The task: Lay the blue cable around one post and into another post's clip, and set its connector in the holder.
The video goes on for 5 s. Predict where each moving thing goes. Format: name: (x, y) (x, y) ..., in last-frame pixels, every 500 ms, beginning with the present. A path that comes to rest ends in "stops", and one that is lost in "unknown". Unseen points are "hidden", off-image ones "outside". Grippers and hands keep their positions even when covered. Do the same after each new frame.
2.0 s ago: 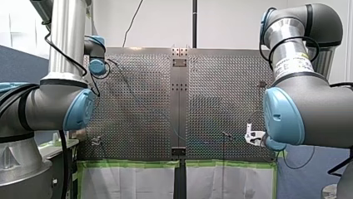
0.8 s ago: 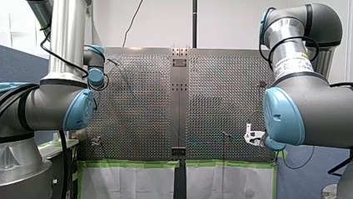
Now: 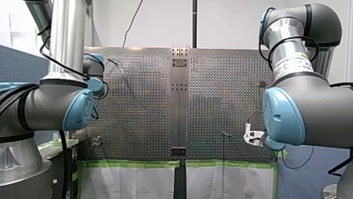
robot's left gripper: (99, 92) (99, 96) (98, 100) (96, 88) (91, 69) (90, 55) (93, 43) (96, 37) (97, 39) (99, 44) (99, 49)

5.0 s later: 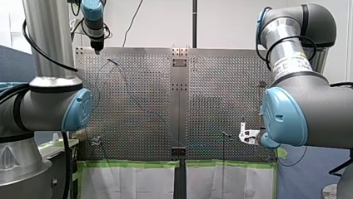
robot's left gripper: (99, 49) (99, 50) (98, 50) (99, 50) (101, 50) (114, 57) (130, 76) (136, 90) (143, 98) (159, 103) (178, 102)

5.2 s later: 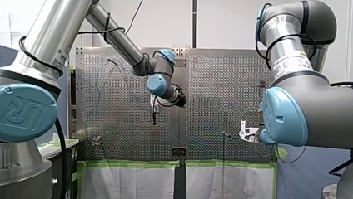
robot's left gripper: (185, 102) (204, 101) (220, 104) (206, 125) (198, 139) (195, 153) (190, 169) (186, 180) (191, 167) (193, 160) (192, 155)

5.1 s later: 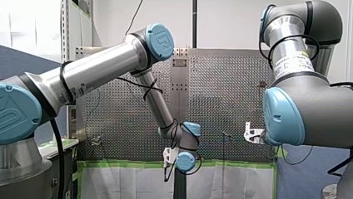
robot's left gripper: (193, 153) (195, 148) (194, 145) (193, 143) (192, 143) (192, 143) (194, 143) (194, 143) (195, 141) (203, 138) (208, 136)

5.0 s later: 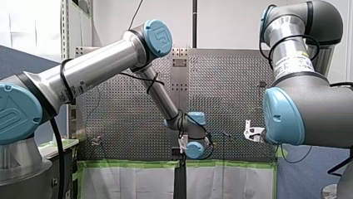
robot's left gripper: (209, 136) (213, 136) (216, 138) (215, 138) (216, 137) (216, 137) (219, 134) (219, 135) (221, 137) stops
robot's right gripper: (261, 135) (263, 133) (263, 132) (264, 130) (261, 131) (261, 134) (264, 135) (270, 133) (270, 132) (268, 131) (265, 133)

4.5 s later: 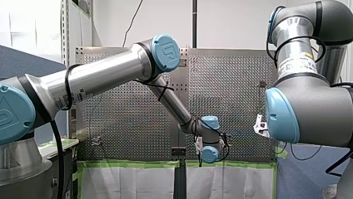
robot's left gripper: (224, 136) (222, 137) (217, 137) (215, 145) (217, 142) (220, 136) (222, 137) (222, 143) (217, 144) (215, 144) (212, 144)
robot's right gripper: (268, 131) (265, 133) (266, 138) (266, 139) (266, 138) (265, 138) (266, 138) (266, 138) (266, 139) (267, 139) (275, 141)

